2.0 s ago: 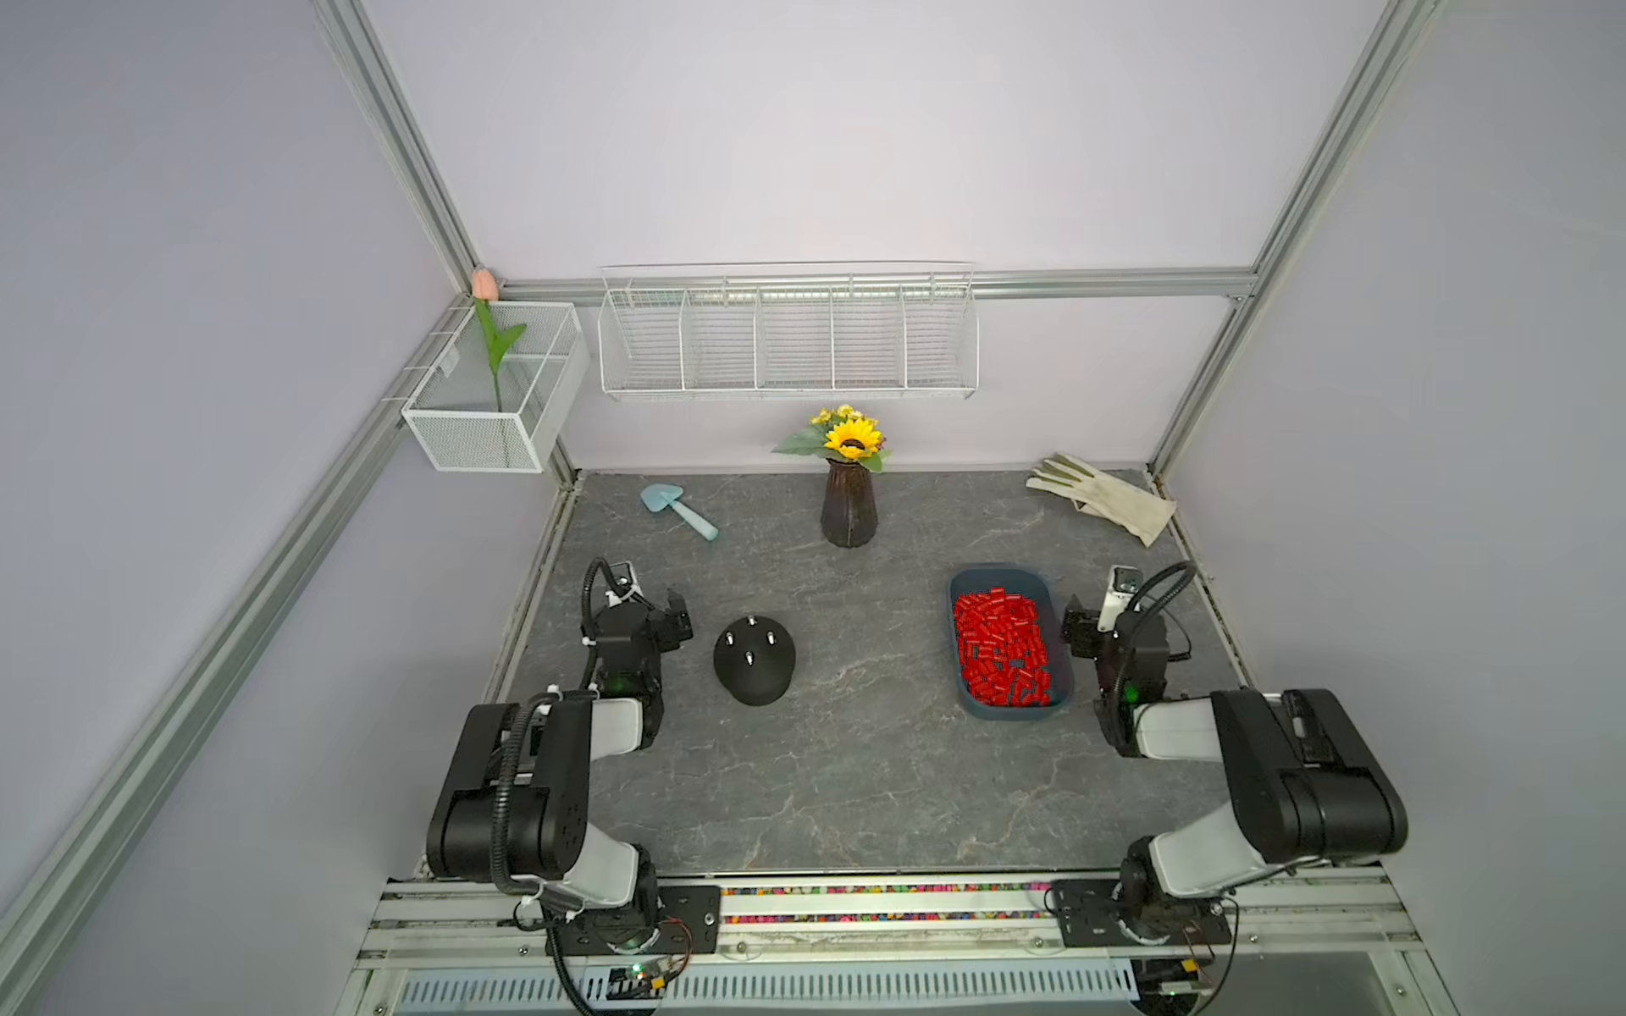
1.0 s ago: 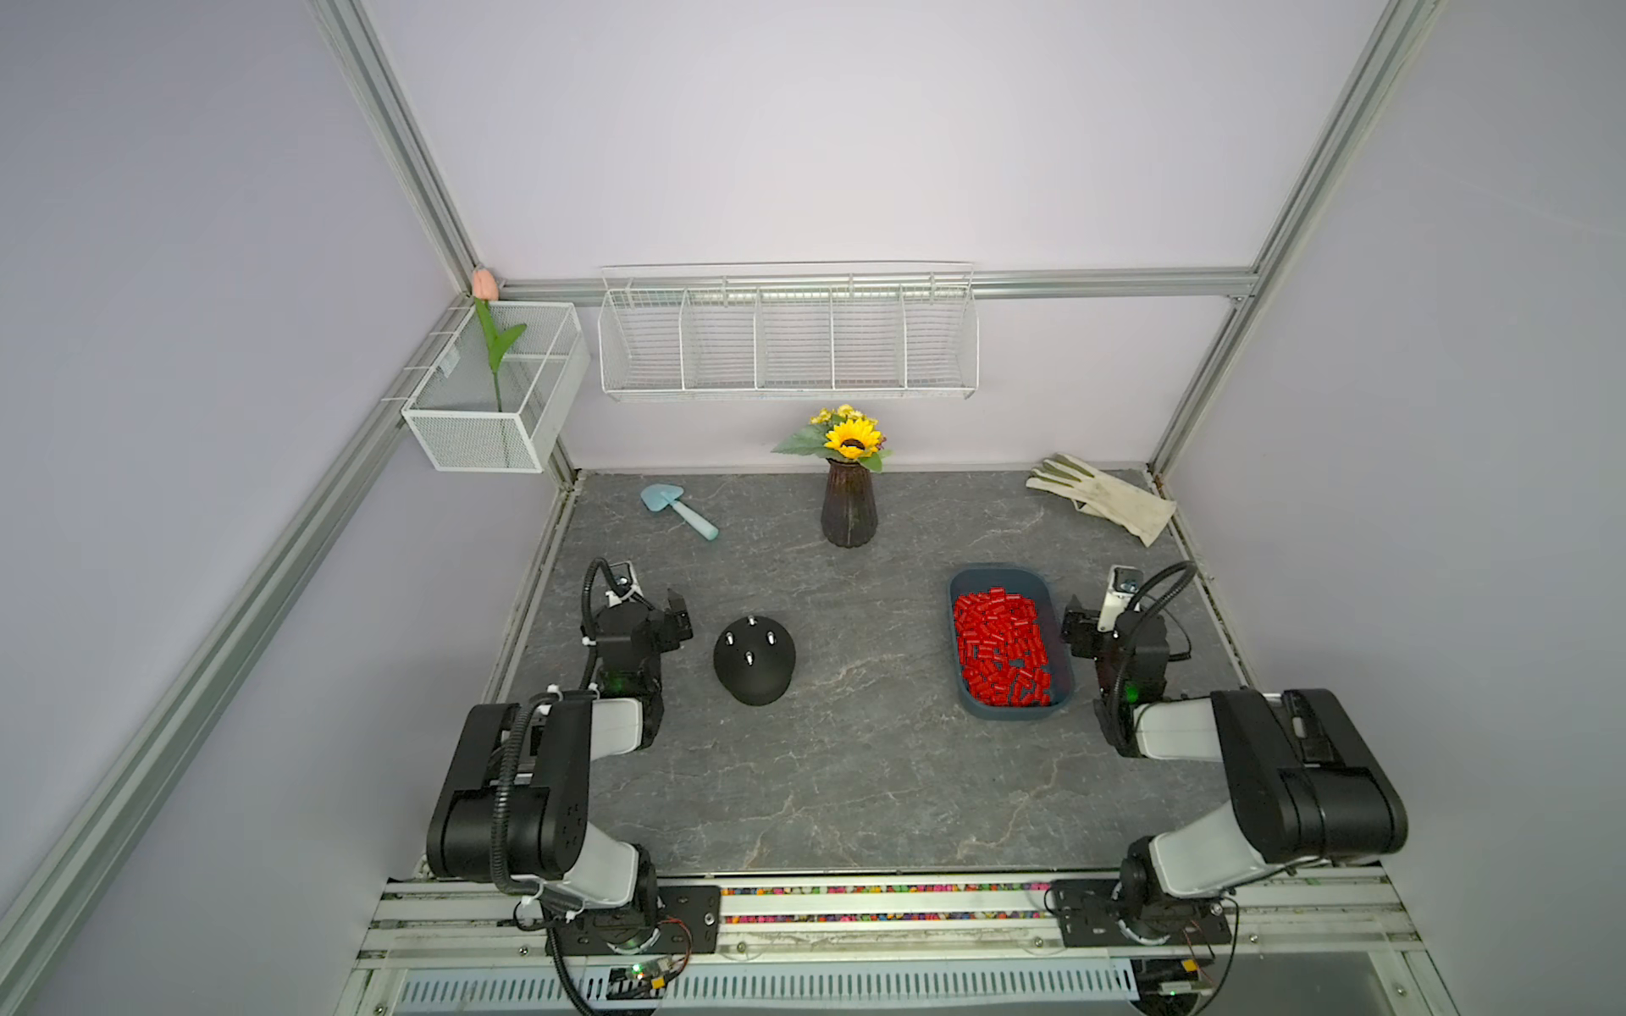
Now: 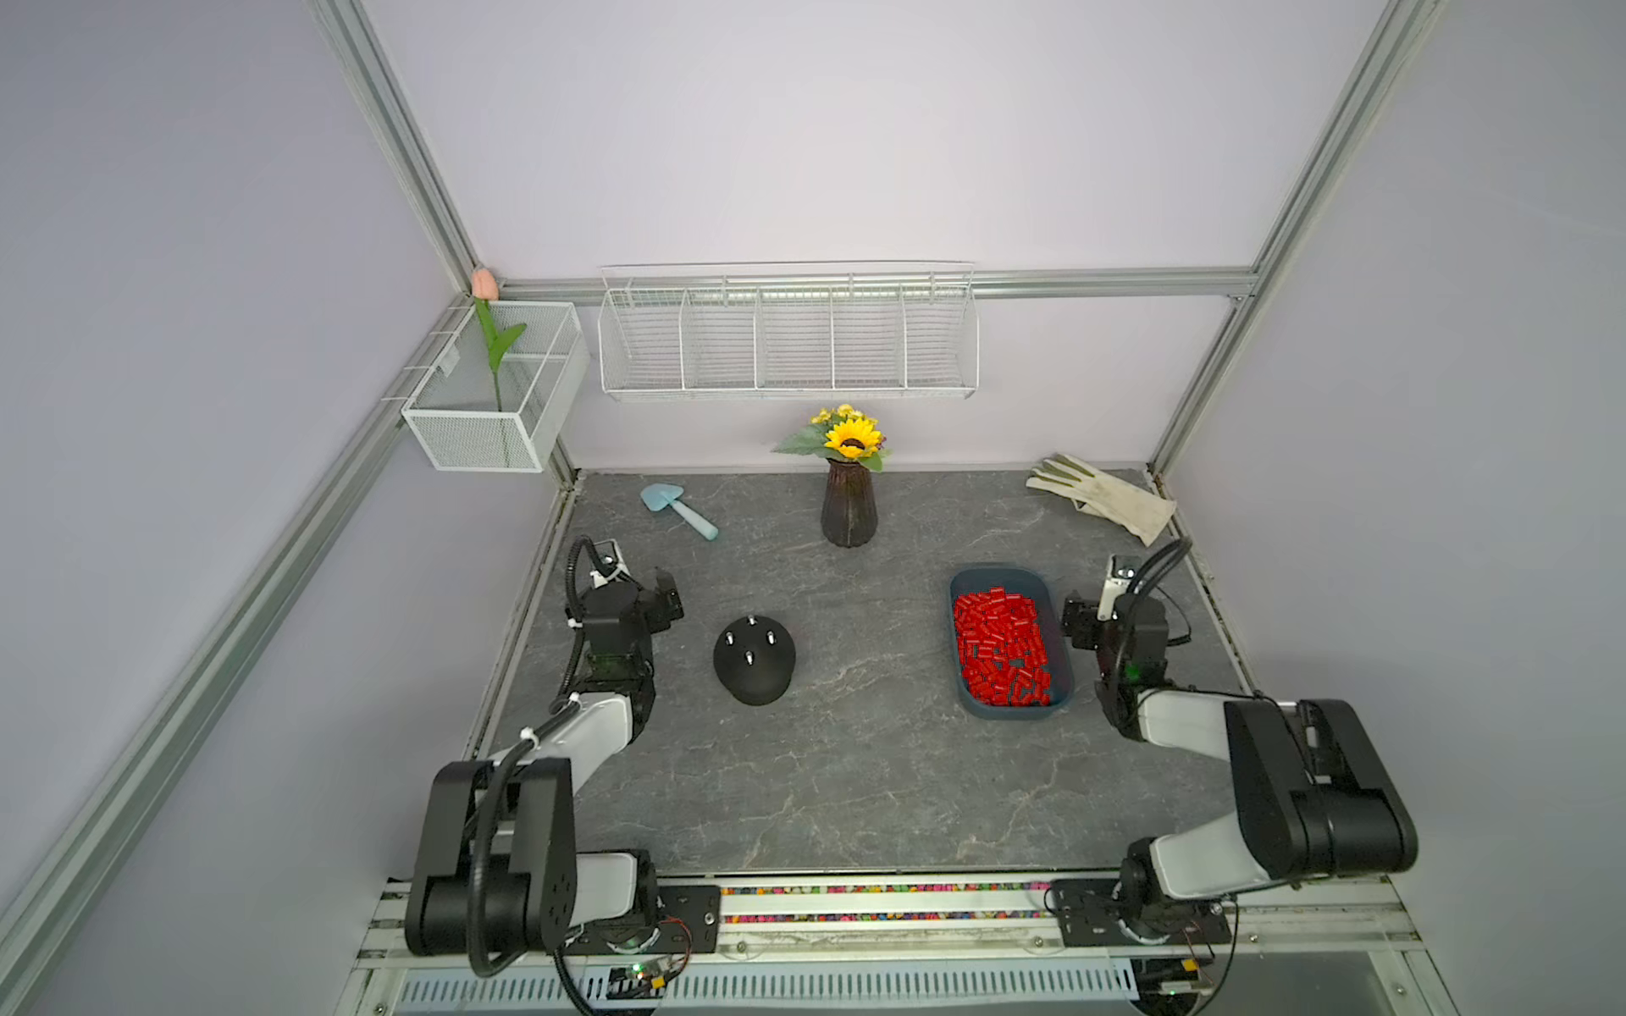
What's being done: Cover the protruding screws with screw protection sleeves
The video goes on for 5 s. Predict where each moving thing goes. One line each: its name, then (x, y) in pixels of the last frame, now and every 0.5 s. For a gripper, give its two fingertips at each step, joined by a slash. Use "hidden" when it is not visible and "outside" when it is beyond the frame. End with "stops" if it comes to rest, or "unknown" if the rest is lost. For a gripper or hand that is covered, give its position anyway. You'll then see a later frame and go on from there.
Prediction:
robot's left gripper: (594, 590)/(658, 573) (554, 577)/(617, 541) (657, 553)/(723, 541) stops
robot's right gripper: (1074, 593)/(1131, 599) (1118, 567)/(1179, 586) (1032, 589)/(1099, 587) (1009, 608)/(1032, 603) (978, 623)/(998, 617) (977, 625)/(991, 620) stops

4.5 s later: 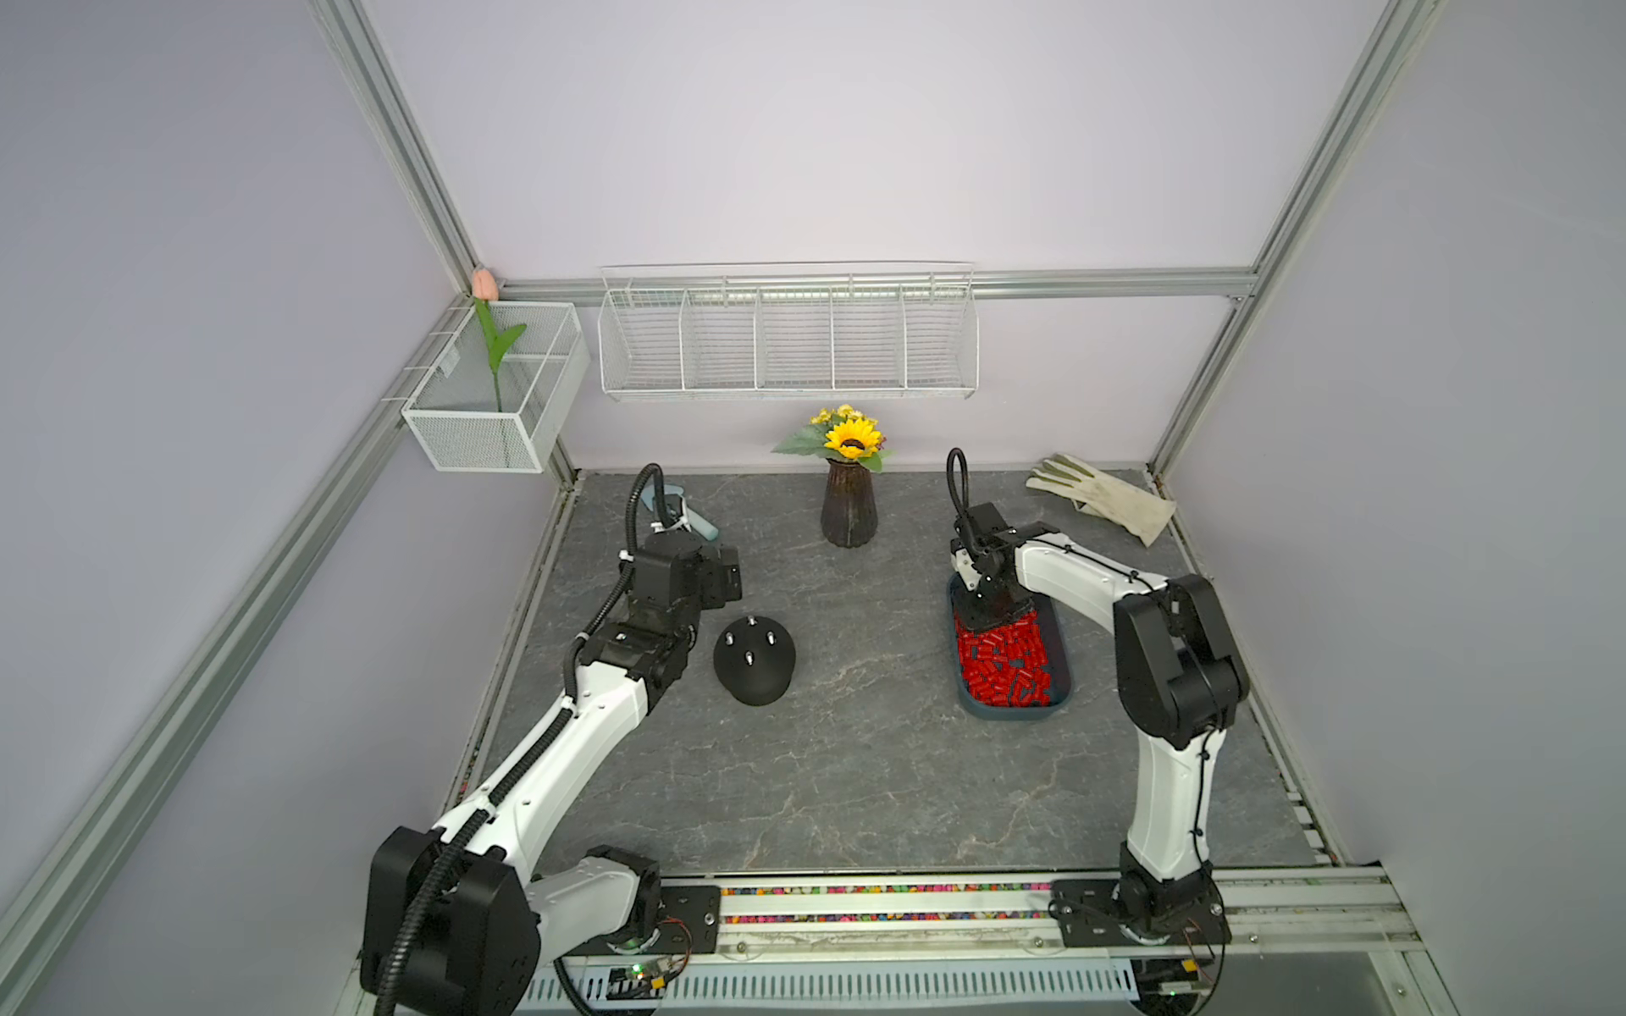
robot's left gripper: (654, 557)/(724, 551) (654, 558)/(723, 551) (656, 560)/(725, 553) (674, 559)/(743, 555) (677, 559)/(745, 555) (676, 559)/(745, 555) (676, 559)/(744, 555) (676, 559)/(744, 555) (676, 559)/(744, 555) (687, 560)/(755, 557) (777, 573)/(842, 580)

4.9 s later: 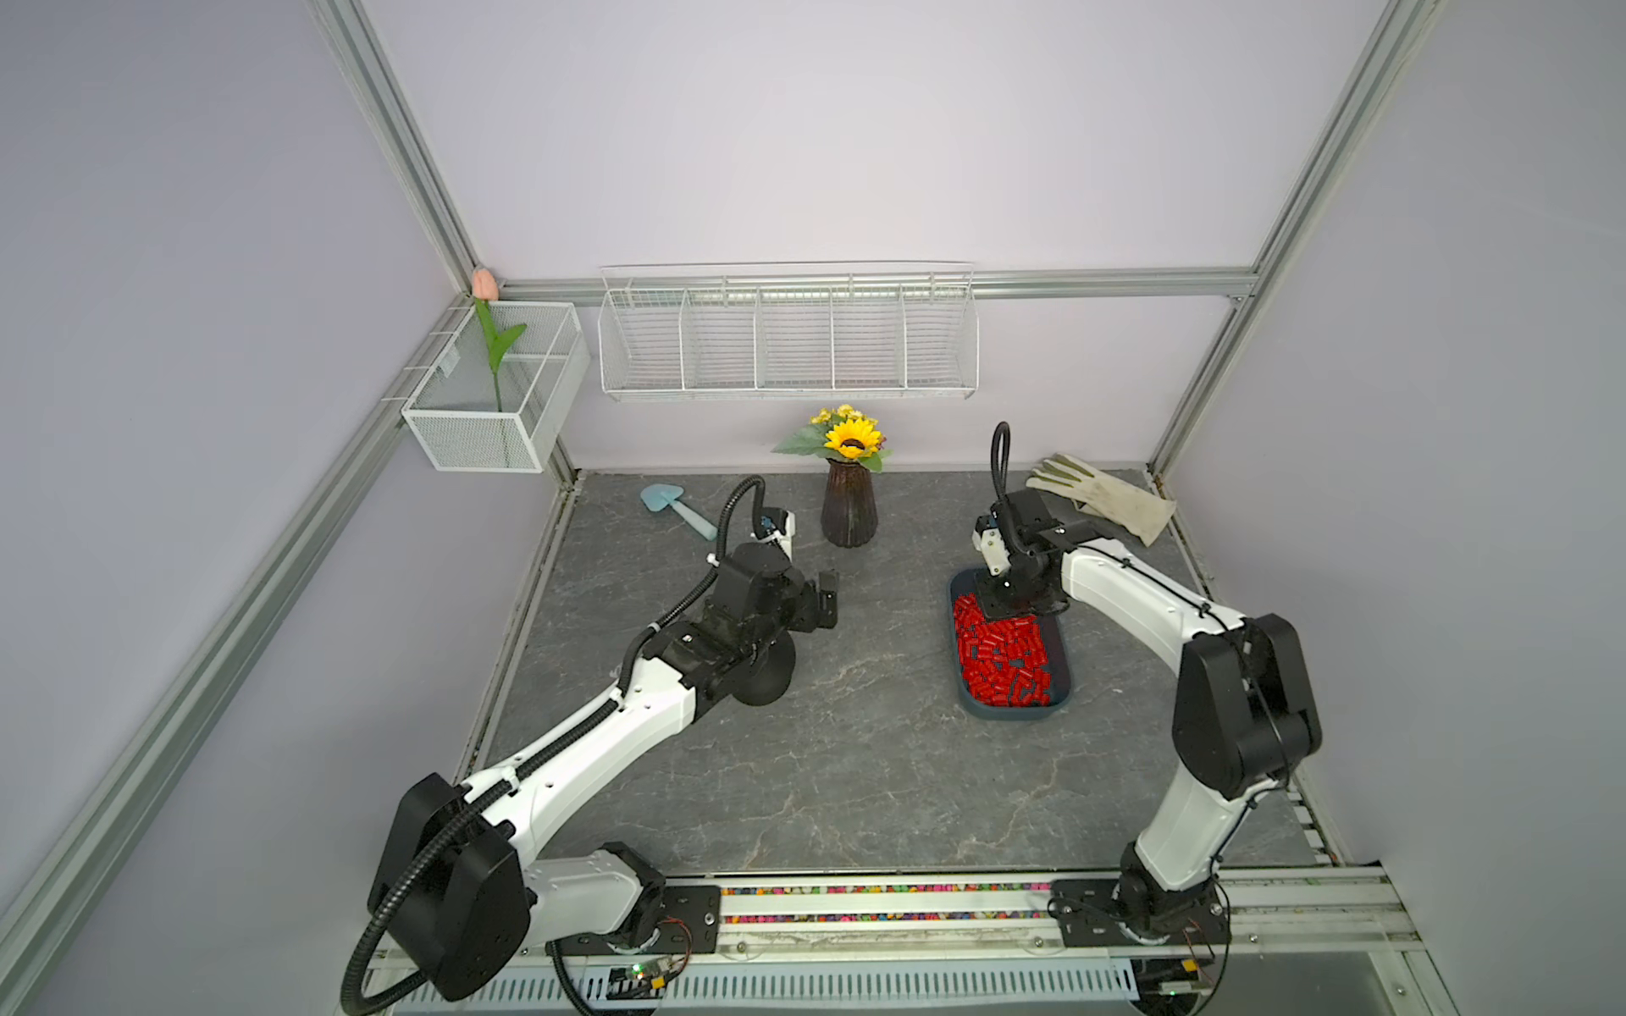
robot's left gripper: (769, 569)/(834, 575) (788, 586)/(852, 590) (685, 579)/(752, 563) (617, 611)/(682, 582) (620, 620)/(683, 591) (627, 622)/(688, 595) stops
robot's right gripper: (984, 610)/(990, 609) (994, 601)/(1002, 601) (937, 604)/(945, 602) (862, 598)/(870, 594) (803, 598)/(811, 594) (772, 612)/(780, 608) (758, 622)/(766, 618) stops

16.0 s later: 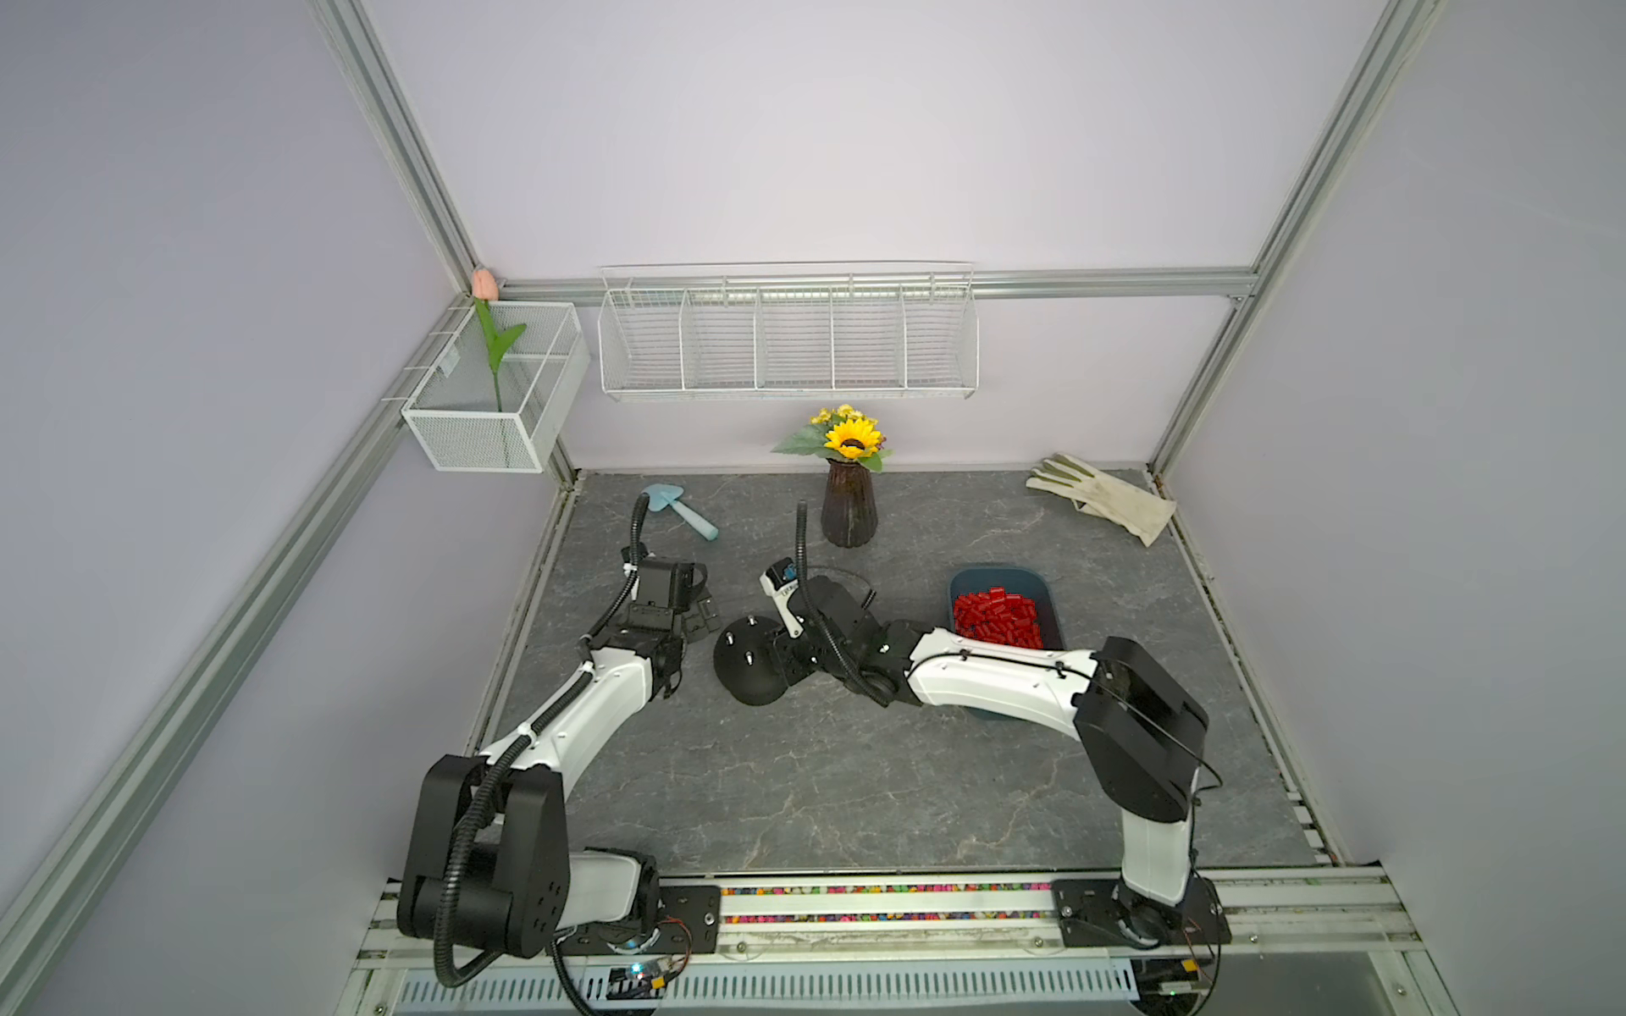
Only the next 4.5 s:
robot's left gripper: (637, 626)/(698, 603) (639, 610)/(700, 587) (687, 557)/(749, 546) (742, 534)/(792, 532) (766, 567)/(796, 569) (772, 590)/(802, 590) (776, 601)/(800, 600) (780, 600)/(793, 599) stops
robot's right gripper: (763, 642)/(775, 635) (809, 605)/(824, 599) (961, 573)/(979, 573) (987, 591)/(1003, 592) stops

